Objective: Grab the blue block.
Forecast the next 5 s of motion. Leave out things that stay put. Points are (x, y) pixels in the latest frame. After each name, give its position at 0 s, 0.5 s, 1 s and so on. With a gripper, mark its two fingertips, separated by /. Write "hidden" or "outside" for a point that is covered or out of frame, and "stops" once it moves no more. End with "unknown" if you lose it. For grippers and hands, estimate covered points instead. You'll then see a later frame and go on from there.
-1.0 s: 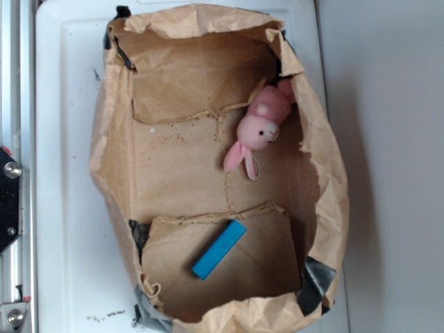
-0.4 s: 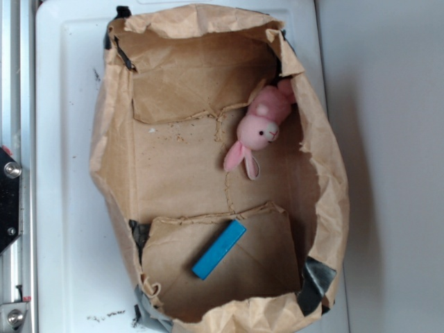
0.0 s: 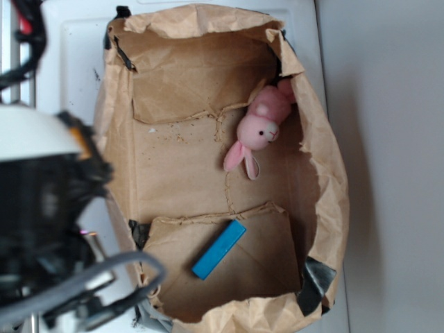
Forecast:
robot's right gripper: (78, 149)/(113, 245) (148, 161)/(199, 234) (203, 153)/(254, 215) (229, 174)/(276, 229) (218, 190)/(259, 249) (219, 192)/(261, 251) (227, 198)/(261, 258) (246, 196)/(278, 252) (218, 229)/(249, 283) (224, 243)/(243, 278) (232, 227)/(249, 259)

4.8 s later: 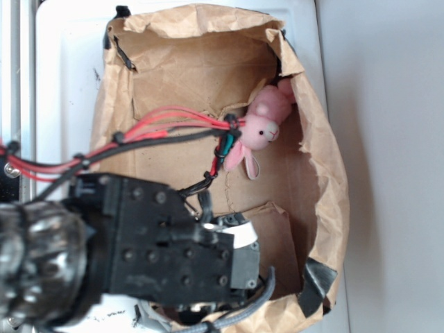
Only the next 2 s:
robot's right gripper: (219, 243)/(236, 275) (251, 177)/(268, 208) (237, 148)/(250, 185) (226, 141)/(232, 184) (218, 145)/(221, 193)

